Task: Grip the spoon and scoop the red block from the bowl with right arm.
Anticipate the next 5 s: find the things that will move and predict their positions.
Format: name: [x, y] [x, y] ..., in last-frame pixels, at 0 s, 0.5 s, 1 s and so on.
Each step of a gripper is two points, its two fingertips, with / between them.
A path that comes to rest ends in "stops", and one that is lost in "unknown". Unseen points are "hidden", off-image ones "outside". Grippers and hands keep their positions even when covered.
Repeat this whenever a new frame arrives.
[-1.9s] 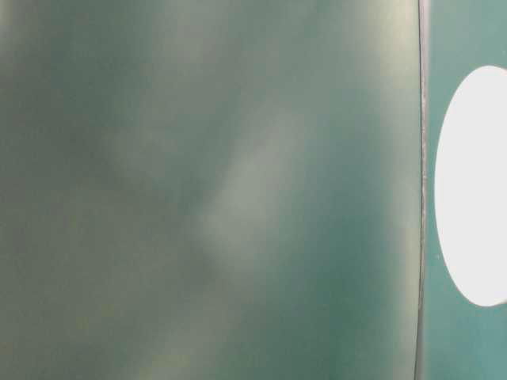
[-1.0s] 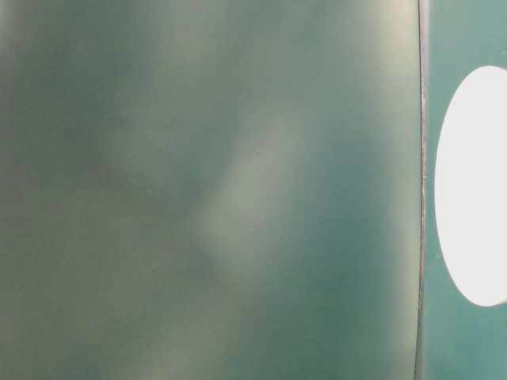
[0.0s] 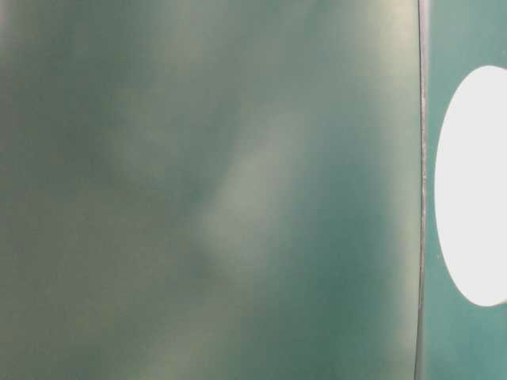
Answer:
red plastic spoon: hidden hidden hidden hidden hidden hidden hidden hidden hidden [474, 5] [357, 11]

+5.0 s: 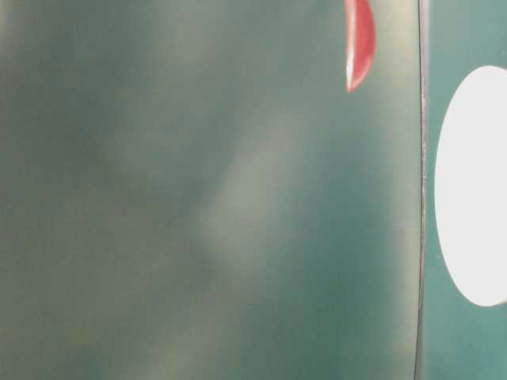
red plastic spoon: [355, 11] [325, 58] [347, 106] [403, 119] [448, 95] [469, 96] [479, 122] [479, 145] [476, 160] [472, 174] [466, 186]
black robot gripper: outside [280, 37]/[288, 34] [314, 76]/[320, 72] [366, 99]/[370, 95] [414, 78]/[413, 75] [441, 83]/[439, 81] [456, 110]/[453, 108] [457, 133]/[455, 130] [453, 147]/[450, 145] [448, 161]/[446, 159] [442, 174]/[440, 171]

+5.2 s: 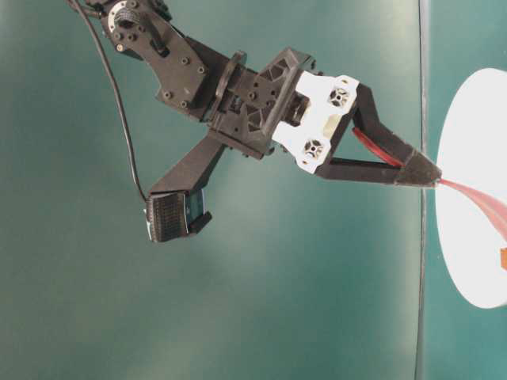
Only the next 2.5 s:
red plastic spoon: [463, 191] [440, 199] [377, 179] [314, 160] [271, 145] [261, 137]
small red-orange block: [505, 259] [480, 264] [404, 241] [327, 218] [277, 201] [267, 194]
black robot gripper: [440, 180]/[438, 177] [409, 180]/[411, 176] [349, 155]/[354, 151] [289, 129]/[296, 126] [249, 111]/[257, 108] [240, 102]/[248, 99]

